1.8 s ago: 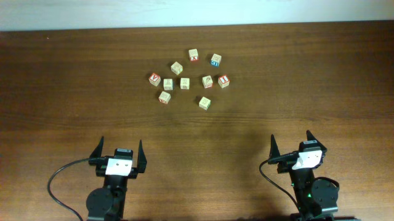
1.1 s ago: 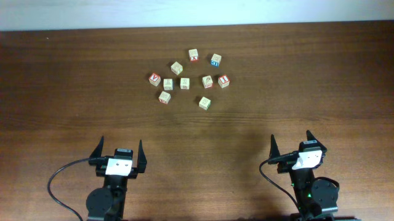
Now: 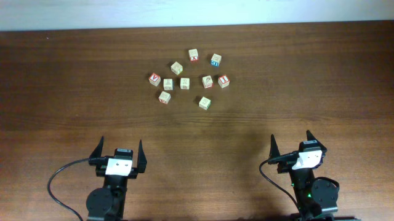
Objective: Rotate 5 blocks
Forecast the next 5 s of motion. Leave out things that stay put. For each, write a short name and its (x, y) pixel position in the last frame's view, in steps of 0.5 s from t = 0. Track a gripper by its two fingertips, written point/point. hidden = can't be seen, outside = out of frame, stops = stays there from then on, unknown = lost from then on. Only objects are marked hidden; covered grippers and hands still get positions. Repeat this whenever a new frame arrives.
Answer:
plain wooden letter block: (204, 103) (204, 103) (204, 103) (204, 103) (210, 106) (215, 119) (218, 128) (220, 129) (227, 131) stops
wooden block with red I: (223, 81) (223, 81) (223, 81) (223, 81) hidden (223, 81) (220, 93) (215, 114) (213, 129) stops
wooden picture block with red side: (207, 82) (207, 82) (207, 82) (207, 82) hidden (207, 82) hidden hidden hidden (211, 85) (202, 122)
robot's left gripper: (105, 137)/(139, 141) (104, 136)/(139, 141) (109, 90)/(145, 102) (118, 83)/(149, 83) (95, 86)/(127, 80) stops
robot's right gripper: (273, 135)/(305, 131) (269, 137)/(301, 130) (266, 102)/(299, 92) (201, 86)/(222, 85) (202, 102)/(212, 102) (210, 131)/(224, 130) (217, 81)/(229, 76) (197, 115)/(202, 115) (206, 131)/(221, 131) (201, 78)/(213, 73) (192, 124)/(198, 124)

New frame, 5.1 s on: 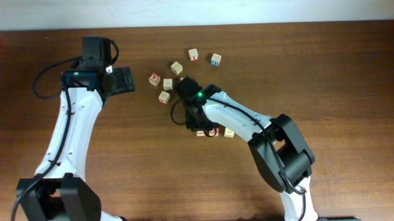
plain wooden letter block: (229, 131) (229, 131) (217, 131) (210, 130) (206, 130) stops
wooden block with red I: (214, 130) (215, 130) (208, 130) (201, 130) (197, 130) stops
wooden picture block with red side: (200, 131) (203, 128) (199, 129) (192, 129) (188, 129) stops
wooden block with yellow side: (185, 83) (185, 83) (185, 83) hidden hidden hidden (214, 82) (217, 119) (217, 129) stops
wooden block with red side: (164, 98) (164, 98) (164, 98) (164, 98) (164, 98) (164, 98) (164, 98) (164, 98) (169, 108) (174, 120) (178, 127)
robot's right gripper: (197, 126)/(202, 126) (214, 116)/(220, 116) (224, 134)/(229, 135) (186, 109)/(190, 108) (187, 121)/(188, 121) (179, 79)/(192, 76) (188, 61)/(193, 59) (215, 126)/(221, 125) (183, 75)/(195, 74) (165, 98)/(172, 97) (170, 122)/(182, 120)

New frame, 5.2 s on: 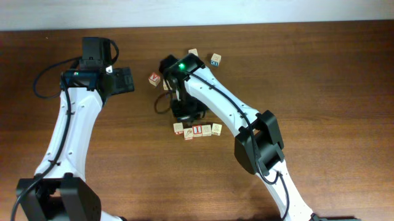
plain wooden letter block: (206, 130) (206, 130) (206, 130) hidden hidden hidden hidden hidden (220, 131) stops
wooden block with red I: (197, 131) (197, 131) (198, 131) hidden hidden hidden (211, 135) hidden (208, 129) (208, 130) (210, 133)
wooden picture block with red side: (188, 134) (188, 134) (188, 134) hidden hidden hidden (206, 145) hidden (202, 138) stops
wooden block with yellow side: (216, 129) (216, 129) (216, 129) hidden (216, 129) hidden hidden hidden (228, 128) stops
wooden block with red side: (179, 128) (179, 133) (179, 138) hidden hidden hidden (196, 143) (195, 143) stops
robot's right gripper: (185, 118)/(186, 118) (178, 125)/(178, 125) (183, 141)/(188, 139) (173, 146)/(173, 146) (179, 128)/(179, 128) (189, 131)/(189, 131) (217, 110)/(217, 110) (206, 147)/(206, 147) (220, 114)/(220, 114) (214, 125)/(214, 125) (207, 125)/(207, 125)

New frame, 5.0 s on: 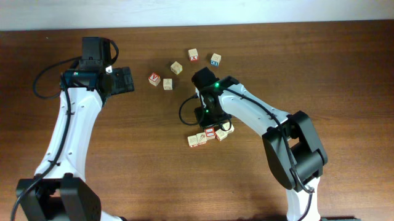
robot's left gripper: (95, 86)/(127, 80) (95, 86)/(127, 80) (95, 86)/(127, 80) (95, 86)/(127, 80) (95, 86)/(127, 80) (95, 86)/(127, 80) (162, 124)/(162, 124) (174, 145)/(174, 145) (183, 141)/(183, 141) (186, 142)/(186, 142) (186, 142)/(186, 142)
robot's right gripper: (207, 125)/(207, 125) (226, 98)/(226, 98) (224, 139)/(224, 139) (235, 117)/(236, 117) (228, 128)/(228, 128) (241, 116)/(243, 116) (237, 119)/(238, 119) (238, 123)/(239, 123) (238, 123)/(239, 123) (236, 129)/(237, 129) (222, 121)/(222, 121)

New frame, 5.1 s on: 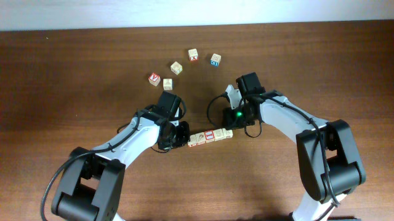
plain wooden letter block: (218, 134) (218, 134) (218, 134) (218, 134) (218, 134) (217, 134) (213, 133) (204, 131) (194, 130) (188, 131) (185, 132)
wooden block with red I: (209, 136) (209, 136) (209, 136) (209, 136) (209, 136) (208, 136) (203, 136) (196, 134) (188, 133) (184, 134) (183, 135)
wooden picture block with red side: (201, 139) (201, 139) (201, 139) (201, 139) (201, 139) (199, 138) (195, 138) (188, 138) (182, 137) stops
wooden block with yellow side: (227, 133) (227, 133) (227, 133) (227, 133) (227, 133) (226, 132) (222, 131) (214, 128) (201, 126) (192, 126) (187, 128)
wooden block with red side: (192, 141) (192, 141) (192, 141) (192, 141) (192, 141) (191, 141) (187, 141) (181, 141) stops
robot's left gripper: (186, 142)/(186, 142) (186, 142)/(186, 142) (186, 142)/(186, 142) (186, 142)/(186, 142) (186, 142)/(186, 142) (186, 142)/(186, 142) (183, 142)/(183, 142) (177, 143)/(177, 143) stops
robot's right gripper: (223, 124)/(223, 124) (237, 128)/(237, 128) (233, 128)/(233, 128) (233, 127)/(234, 127) (233, 131)/(233, 131) (232, 131)/(232, 131) (228, 129)/(228, 129) (217, 125)/(217, 125) (208, 123)/(208, 123) (194, 125)/(194, 124) (192, 125)/(192, 125)

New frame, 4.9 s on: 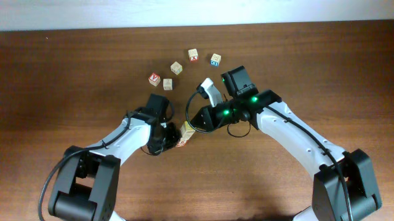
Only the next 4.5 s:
plain wooden letter block: (186, 131) (182, 132) (179, 132) stops
wooden block with yellow side: (188, 128) (183, 128) (178, 128) stops
robot's left gripper: (174, 144)/(174, 144) (174, 143)/(174, 143) (173, 144)/(173, 144) (169, 144)/(169, 144) (169, 144)/(169, 144) (169, 144)/(169, 144) (161, 142)/(161, 142) (125, 120)/(142, 117) (113, 114)/(145, 116) (112, 114)/(145, 116)
robot's right gripper: (192, 125)/(192, 125) (186, 127)/(186, 127) (179, 126)/(180, 126) (179, 127)/(179, 127) (178, 127)/(178, 127) (178, 125)/(178, 125) (187, 101)/(188, 101) (221, 97)/(242, 92) (277, 122)/(317, 114) (300, 135)/(344, 129)

